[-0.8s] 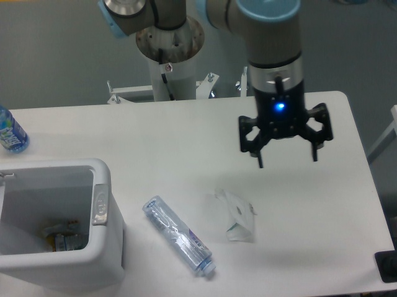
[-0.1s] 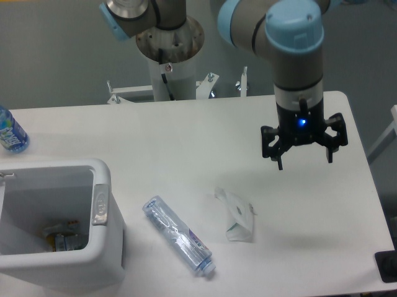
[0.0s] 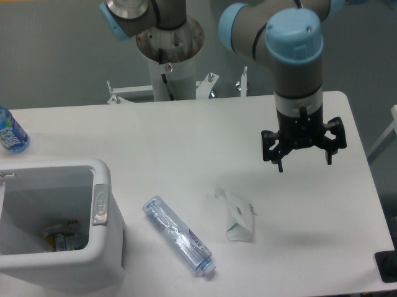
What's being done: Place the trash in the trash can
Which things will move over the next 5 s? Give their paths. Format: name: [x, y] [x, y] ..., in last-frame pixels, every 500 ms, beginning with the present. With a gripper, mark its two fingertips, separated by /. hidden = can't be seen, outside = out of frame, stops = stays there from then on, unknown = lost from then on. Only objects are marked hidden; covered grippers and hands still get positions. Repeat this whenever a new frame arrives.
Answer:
crumpled white plastic wrapper: [238, 216] [238, 216] [238, 216] [238, 216] [239, 219] [243, 226] [219, 229] [166, 229] [112, 230] [70, 231] [70, 231]
black two-finger gripper: [281, 172]/[329, 165] [259, 194]/[301, 183] [226, 211]/[265, 205] [232, 217]/[252, 214] [241, 221]/[249, 220] [256, 225]/[260, 224] [234, 222]/[242, 220] [184, 213]/[210, 212] [133, 205]/[178, 203] [118, 210]/[172, 204] [186, 249]/[227, 234]

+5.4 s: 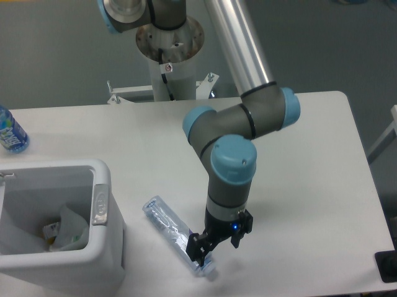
clear plastic bottle: [179, 236] [179, 236] [179, 236] [180, 235] [183, 235] [186, 234] [205, 230] [194, 227] [121, 227] [54, 226] [42, 217]
black two-finger gripper: [201, 266]/[236, 248] [190, 269]/[224, 252] [182, 269]/[216, 253] [181, 268]/[212, 253] [184, 266]/[209, 255] [189, 266]/[212, 255] [211, 265]/[237, 252] [192, 257]/[228, 246] [97, 246]/[148, 243] [10, 235]/[75, 240] [56, 236]/[123, 237]

